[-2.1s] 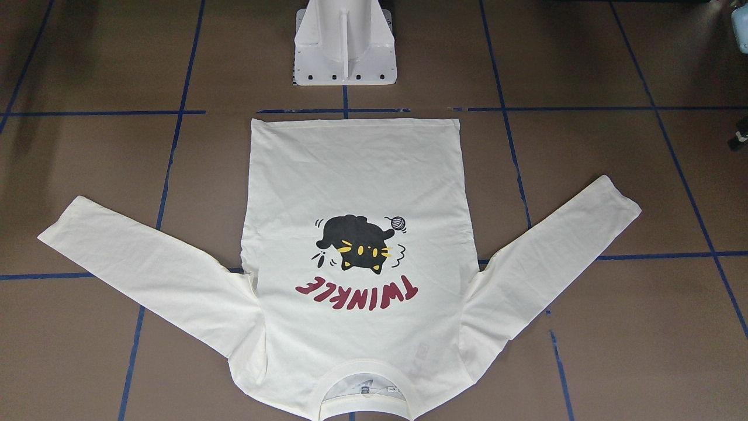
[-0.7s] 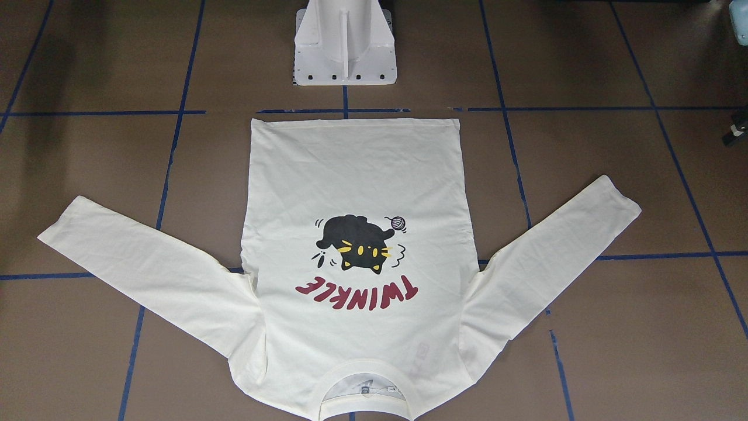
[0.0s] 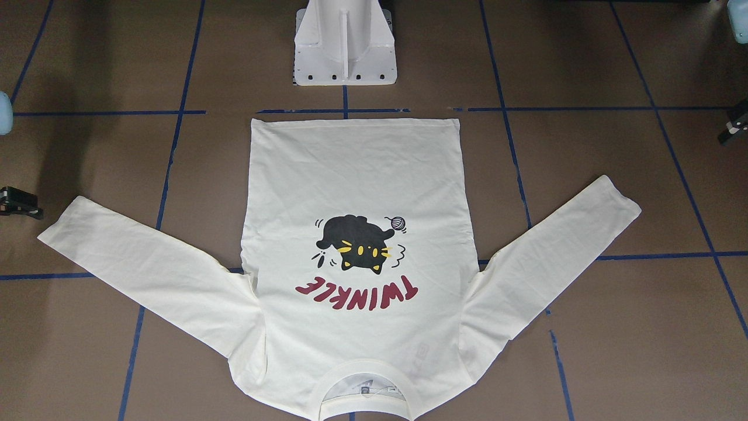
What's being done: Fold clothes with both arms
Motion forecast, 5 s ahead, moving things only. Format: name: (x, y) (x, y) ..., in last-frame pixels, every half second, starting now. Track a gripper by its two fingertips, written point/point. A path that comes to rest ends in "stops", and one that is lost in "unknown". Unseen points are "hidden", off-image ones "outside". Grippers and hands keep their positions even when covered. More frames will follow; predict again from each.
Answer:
cream long-sleeve shirt: (354, 275) (354, 275) (354, 275) (358, 275) (361, 275) (365, 275) (372, 274) (378, 274) (385, 274) stops
robot's left gripper: outside/(722, 143) outside/(723, 144) outside/(723, 145) outside/(724, 146) outside/(724, 145) outside/(724, 146) outside/(724, 145) outside/(724, 145) outside/(723, 146) outside/(722, 146) (726, 172)/(682, 158)
robot's right gripper: (41, 217)/outside (57, 221)/(16, 231) (58, 229)/(30, 235) (48, 234)/(48, 234) (80, 223)/(80, 223) (228, 195)/(227, 195) (413, 208)/(412, 208) (464, 212)/(464, 212) (474, 229)/(474, 229) (475, 243)/(475, 243) (501, 239)/(471, 241)

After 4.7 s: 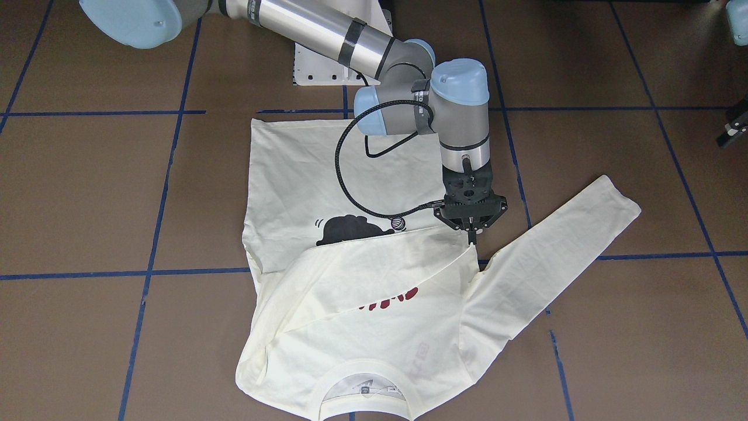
cream long-sleeve shirt: (385, 274) (385, 274) (385, 274) (385, 274) (385, 274) (385, 274) (383, 274) (380, 274) (377, 275) (372, 274) (366, 272)
robot's left gripper: outside/(716, 148) (712, 180)/(670, 168) (682, 208)/(644, 204) (666, 216)/(636, 212) (663, 218)/(641, 216) (651, 218)/(630, 215) (642, 217)/(628, 215) (623, 208)/(622, 208) (586, 197)/(586, 196) (436, 217)/(436, 217) (268, 240)/(267, 240)
robot's right gripper: (477, 245)/(473, 245) (506, 236)/(463, 239) (400, 251)/(356, 253) (279, 240)/(240, 243) (257, 227)/(219, 231) (256, 224)/(217, 229) (255, 224)/(216, 229) (253, 225)/(214, 230) (231, 216)/(192, 221) (170, 193)/(131, 201) (141, 187)/(103, 195)

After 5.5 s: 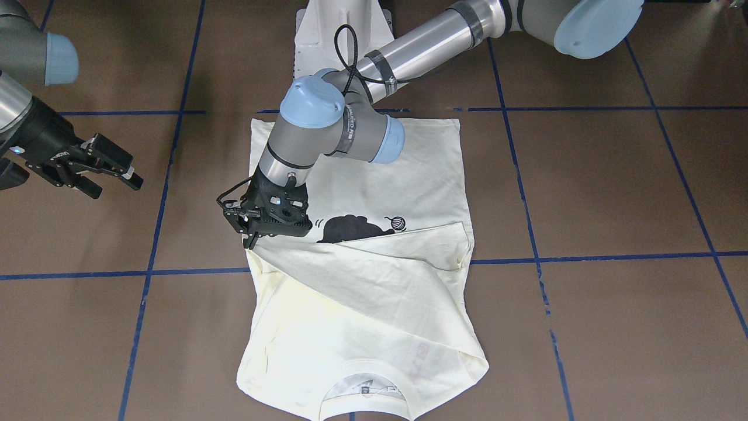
robot's left gripper: (248, 245)/(246, 245) (266, 230)/(237, 226) (353, 186)/(326, 179) (436, 172)/(413, 167) (452, 175)/(428, 171) (453, 175)/(427, 170) (453, 175)/(427, 170) (453, 173)/(427, 169) (466, 149)/(444, 149) (462, 129)/(445, 132) (461, 123)/(444, 127)
robot's right gripper: (140, 187)/(102, 195) (141, 189)/(103, 197) (204, 167)/(170, 169) (276, 132)/(245, 130) (278, 126)/(253, 121) (271, 130)/(248, 124) (266, 128)/(252, 125) (262, 121)/(262, 121) (265, 114)/(264, 114) stops

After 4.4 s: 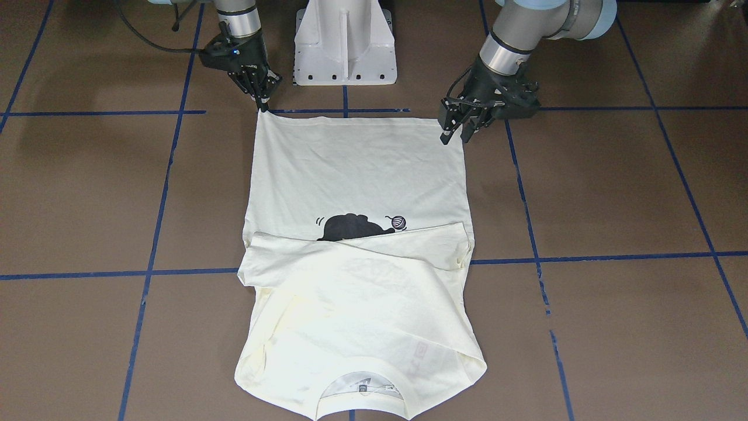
cream long-sleeve shirt: (359, 269) (359, 269) (359, 269) (359, 269) (359, 269) (359, 269) (358, 263) (355, 251) (354, 238) (356, 257) (358, 277)
robot's left gripper: (461, 132)/(444, 135) (460, 123)/(444, 127) (466, 125)/(448, 130) (467, 125)/(449, 129) (466, 125)/(450, 129) (463, 126)/(455, 128) (458, 123)/(457, 123) (446, 95)/(445, 95) (438, 78)/(438, 79) (459, 139)/(458, 139) (471, 216)/(470, 216)
robot's right gripper: (265, 114)/(265, 114) (266, 113)/(265, 113) (266, 113)/(266, 112) (266, 113)/(266, 113) (266, 113)/(265, 113) (265, 113)/(265, 113) (263, 114)/(262, 114) (245, 107)/(244, 107) (248, 102)/(247, 102) (254, 151)/(253, 151) (227, 228)/(226, 228)

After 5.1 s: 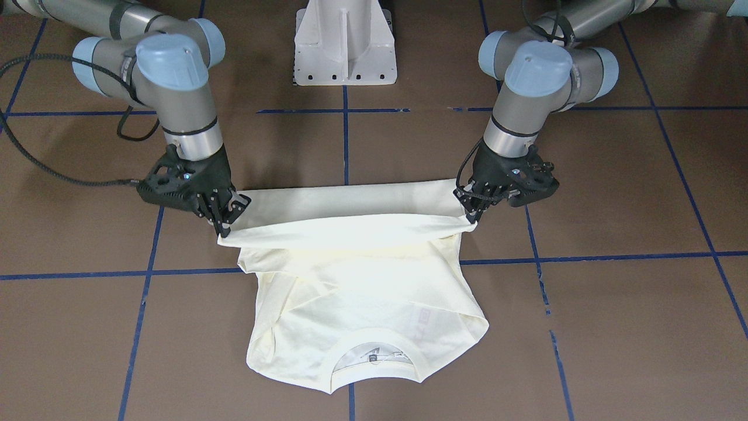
cream long-sleeve shirt: (359, 280) (361, 283) (362, 286) (363, 289) (363, 289) (363, 289) (363, 289) (363, 289) (363, 289) (351, 273) (325, 242)
robot's left gripper: (472, 224)/(471, 225) (489, 266)/(489, 266) (500, 284)/(499, 285) (494, 292)/(493, 293) (497, 292)/(496, 293) (501, 290)/(495, 292) (498, 287)/(485, 290) (491, 280)/(478, 283) (491, 280)/(478, 283) (495, 283)/(482, 286) (499, 285)/(486, 289)
robot's right gripper: (225, 241)/(224, 240) (225, 301)/(224, 301) (228, 324)/(227, 324) (235, 323)/(234, 323) (238, 324)/(237, 323) (250, 326)/(238, 322) (257, 296)/(233, 290) (247, 240)/(223, 233) (249, 226)/(229, 219) (244, 229)/(236, 226) (246, 229)/(246, 229)

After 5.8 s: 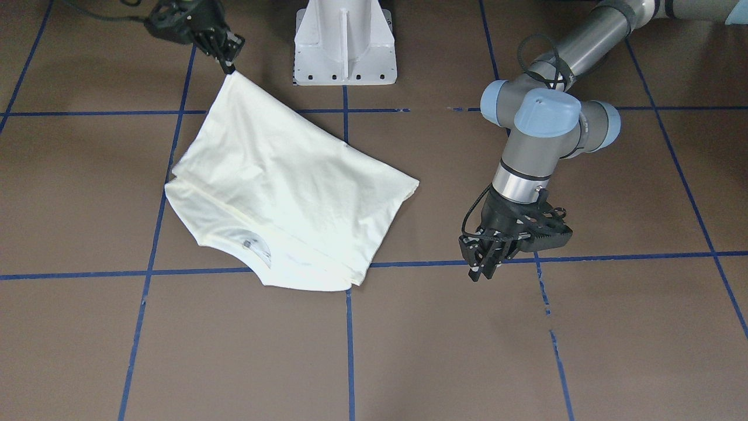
cream long-sleeve shirt: (285, 194) (281, 183) (277, 173) (276, 171) (276, 171) (276, 171) (289, 180) (305, 191) (320, 204) (331, 222) (342, 240)
robot's left gripper: (486, 278)/(473, 280) (430, 218)/(417, 219) (394, 165)/(382, 166) (398, 162)/(384, 165) (401, 167)/(388, 170) (402, 173)/(392, 176) (400, 179)/(400, 179) (409, 190)/(409, 190) (440, 260)/(440, 261) (420, 338)/(420, 338) (431, 284)/(417, 285)
robot's right gripper: (232, 78)/(232, 78) (247, 51)/(230, 46) (251, 105)/(218, 92) (251, 150)/(214, 136) (251, 158)/(215, 143) (252, 161)/(215, 146) (254, 164)/(217, 148) (262, 166)/(226, 152) (283, 162)/(247, 153) (297, 156)/(261, 148) (317, 142)/(283, 136)

